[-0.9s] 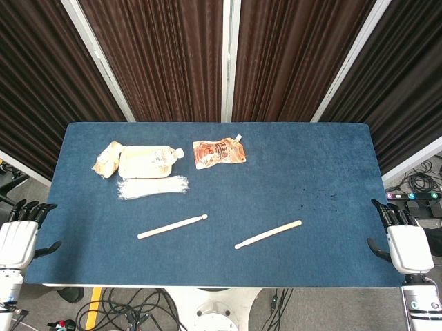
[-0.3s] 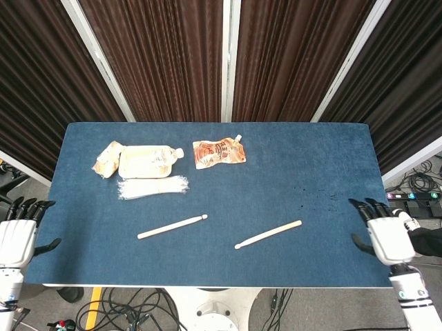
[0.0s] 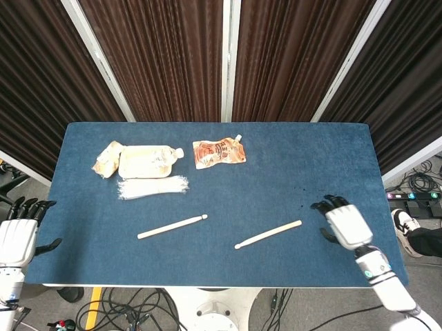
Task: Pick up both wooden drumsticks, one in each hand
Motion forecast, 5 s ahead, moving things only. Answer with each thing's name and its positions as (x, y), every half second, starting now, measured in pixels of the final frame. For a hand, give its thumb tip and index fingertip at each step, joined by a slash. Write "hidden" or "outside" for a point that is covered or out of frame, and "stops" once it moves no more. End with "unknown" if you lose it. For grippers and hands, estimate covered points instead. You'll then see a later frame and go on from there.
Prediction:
wooden drumstick: (269, 234) (269, 234) (269, 234) (268, 233) (268, 230) (298, 192) (318, 183) (317, 186) stops
left robot hand: (61, 239)/(56, 202) (61, 241)/(55, 204) (59, 243)/(55, 206) (62, 243)/(57, 205) (75, 234)/(75, 198) (122, 223)/(130, 193) (153, 240)/(161, 217) (160, 243)/(157, 222) (160, 238)/(155, 224) (158, 236)/(155, 226) (154, 234)/(154, 226)
right robot hand: (320, 228)/(311, 207) (294, 230)/(287, 216) (285, 232)/(278, 222) (285, 231)/(279, 222) (285, 229)/(280, 220) (317, 195)/(314, 185) (338, 189)/(336, 180) (335, 192)/(334, 182) (335, 193)/(334, 183) stops

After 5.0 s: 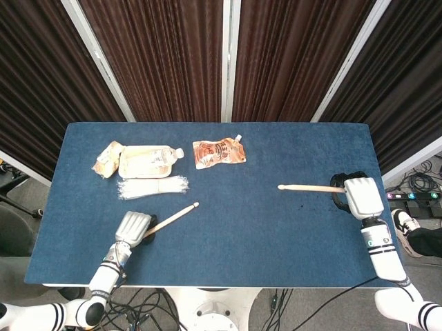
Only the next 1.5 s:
wooden drumstick: (316, 188) (318, 194) (287, 205) (244, 209)
wooden drumstick: (168, 221) (172, 212) (195, 200) (220, 195)
left robot hand: (154, 234)/(154, 226) (155, 231)/(156, 222) (171, 221)/(171, 209) (192, 217)/(195, 202)
right robot hand: (332, 194)/(331, 185) (335, 201)/(334, 192) (304, 217)/(302, 205) (260, 221)/(258, 210)

